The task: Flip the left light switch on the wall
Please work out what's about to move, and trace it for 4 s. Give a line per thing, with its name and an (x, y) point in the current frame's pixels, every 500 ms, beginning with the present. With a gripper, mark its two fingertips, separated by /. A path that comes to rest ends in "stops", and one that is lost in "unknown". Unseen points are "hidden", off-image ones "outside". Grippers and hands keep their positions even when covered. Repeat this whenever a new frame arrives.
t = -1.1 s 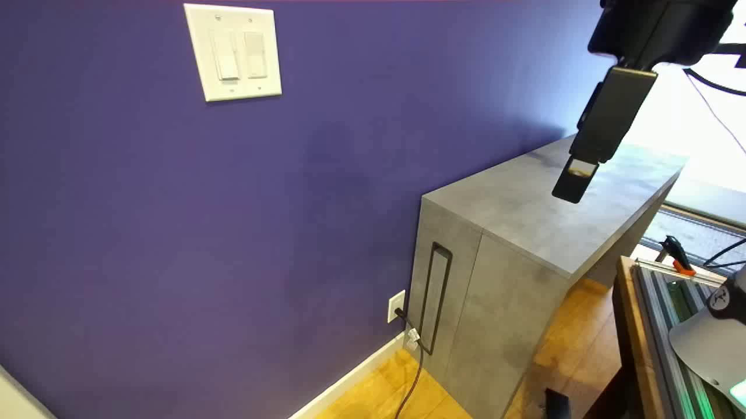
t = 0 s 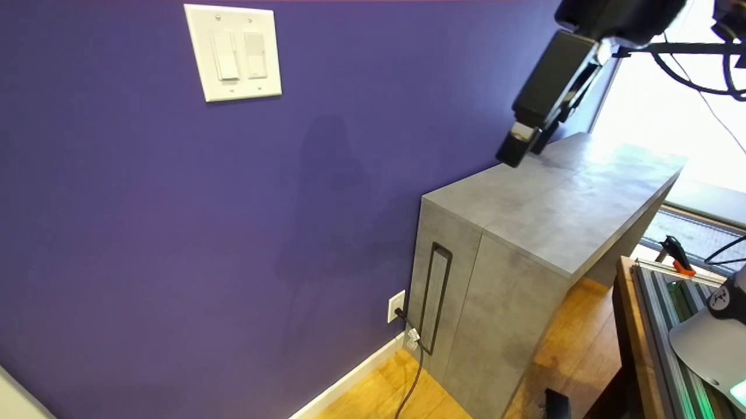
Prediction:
gripper: (530, 150)/(506, 162) (450, 117)/(406, 106) (367, 112)/(326, 92) (284, 80)/(272, 71) (242, 57)/(241, 56) (227, 66)/(227, 65) (226, 69)/(225, 69) (230, 96)/(228, 95) (310, 84)/(282, 71)

